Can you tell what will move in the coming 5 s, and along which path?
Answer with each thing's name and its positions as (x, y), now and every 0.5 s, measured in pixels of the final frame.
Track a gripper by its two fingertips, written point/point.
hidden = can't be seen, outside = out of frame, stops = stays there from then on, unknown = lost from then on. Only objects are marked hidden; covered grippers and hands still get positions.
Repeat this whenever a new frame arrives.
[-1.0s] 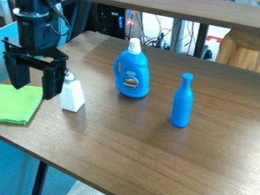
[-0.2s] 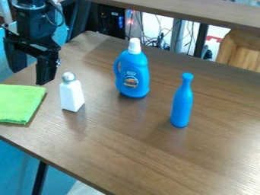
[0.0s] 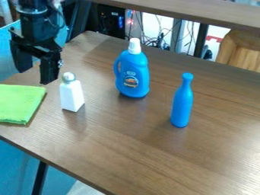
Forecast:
white salt shaker with silver cap: (72, 93) (72, 93) (72, 93) (72, 93) (71, 92) (71, 93) (69, 93) (110, 99) (161, 131) (182, 161) (174, 162)
black robot gripper: (25, 70)/(45, 83) (35, 77)/(56, 87) (41, 79)/(62, 88) (51, 82)/(72, 90) (59, 83)/(80, 90) (58, 86)/(78, 91) (56, 90)/(73, 93) (97, 92)/(114, 100) (149, 120)/(164, 134) (170, 147)/(186, 166) (159, 147)/(177, 171)

